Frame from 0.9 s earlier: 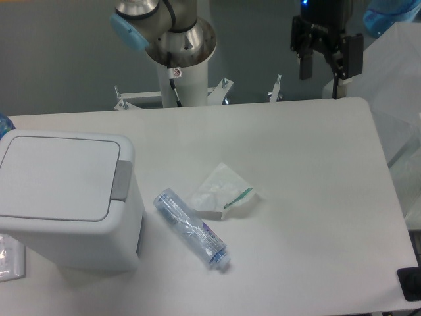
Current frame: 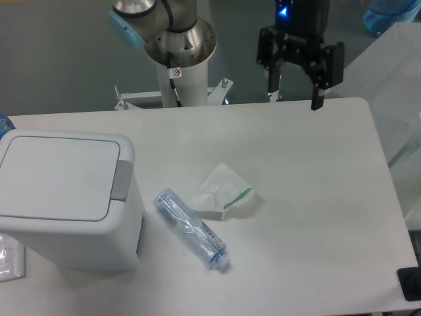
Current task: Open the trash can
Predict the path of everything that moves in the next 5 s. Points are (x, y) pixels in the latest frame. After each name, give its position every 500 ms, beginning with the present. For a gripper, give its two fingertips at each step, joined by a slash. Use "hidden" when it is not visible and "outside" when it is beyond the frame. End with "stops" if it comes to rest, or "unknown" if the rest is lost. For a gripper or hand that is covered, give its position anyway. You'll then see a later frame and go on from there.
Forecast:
white trash can lid: (57, 178) (57, 178) (57, 178) (57, 178) (57, 178) (57, 178) (57, 178) (53, 176) (25, 165) (6, 152) (6, 160)
gripper: (317, 106)/(276, 91) (286, 127)/(235, 116) (256, 152)/(202, 147) (206, 186)/(154, 179) (195, 191)/(143, 183) (181, 191)/(130, 184) (178, 192)/(127, 185) (177, 192)/(127, 185) (176, 192)/(127, 186) (177, 191)/(124, 184) (190, 189)/(135, 182)

